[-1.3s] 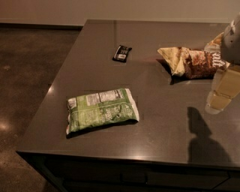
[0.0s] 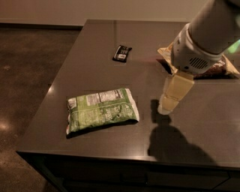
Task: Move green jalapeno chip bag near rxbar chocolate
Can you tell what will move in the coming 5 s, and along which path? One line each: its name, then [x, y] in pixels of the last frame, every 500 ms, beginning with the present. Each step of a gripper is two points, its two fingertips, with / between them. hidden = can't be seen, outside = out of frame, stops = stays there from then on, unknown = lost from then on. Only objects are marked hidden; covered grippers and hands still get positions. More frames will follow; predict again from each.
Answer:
green jalapeno chip bag: [102, 111] [102, 111] [102, 111] [102, 111] [102, 111] [102, 110] [102, 108] [104, 102] [106, 96] [106, 91] [106, 87]
robot gripper with tan fingers: [164, 112]/[162, 96] [140, 119]/[141, 96] [120, 124]/[122, 97] [107, 127]/[110, 98] [101, 130]/[103, 99] [99, 128]/[102, 101] [99, 120]/[101, 107] [102, 110]/[103, 103] [105, 101]/[106, 97] [104, 97]/[105, 93] [103, 92]/[104, 88]

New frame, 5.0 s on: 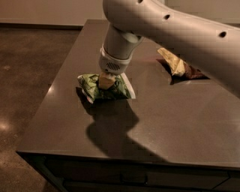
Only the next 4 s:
green jalapeno chip bag: [106, 87] [110, 76] [117, 66] [122, 63] [128, 60] [132, 58] [136, 57] [138, 57] [139, 57]
robot gripper with tan fingers: [103, 92]/[104, 88] [107, 81]/[108, 77] [113, 70]/[114, 67] [118, 67]/[119, 64] [123, 63]/[125, 60] [127, 61]/[129, 58] [131, 59]/[133, 56] stops

